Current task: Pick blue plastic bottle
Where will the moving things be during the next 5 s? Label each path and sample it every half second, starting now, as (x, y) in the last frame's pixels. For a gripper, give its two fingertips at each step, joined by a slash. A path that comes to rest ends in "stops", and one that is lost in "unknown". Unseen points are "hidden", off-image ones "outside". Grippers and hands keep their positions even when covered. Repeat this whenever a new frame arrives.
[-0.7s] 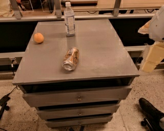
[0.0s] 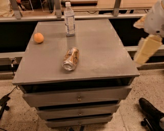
robot gripper: (136, 66)/(134, 25) (122, 52)/(124, 14) (108, 38)/(115, 3) (96, 34)/(107, 6) (84, 30)/(98, 8) (76, 27)/(91, 9) (72, 25)/(87, 8) (68, 24)/(85, 8) (67, 24)/(84, 8) (64, 25)/(80, 11) (60, 27)/(77, 13)

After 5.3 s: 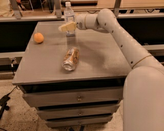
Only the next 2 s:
clear plastic water bottle with blue label: (70, 20) (67, 21) (65, 21) (63, 17) (61, 10)
robot gripper: (59, 29)/(75, 14) (59, 26)/(69, 17) (60, 25)/(64, 19) (58, 21)/(62, 16) (56, 13)/(60, 9)

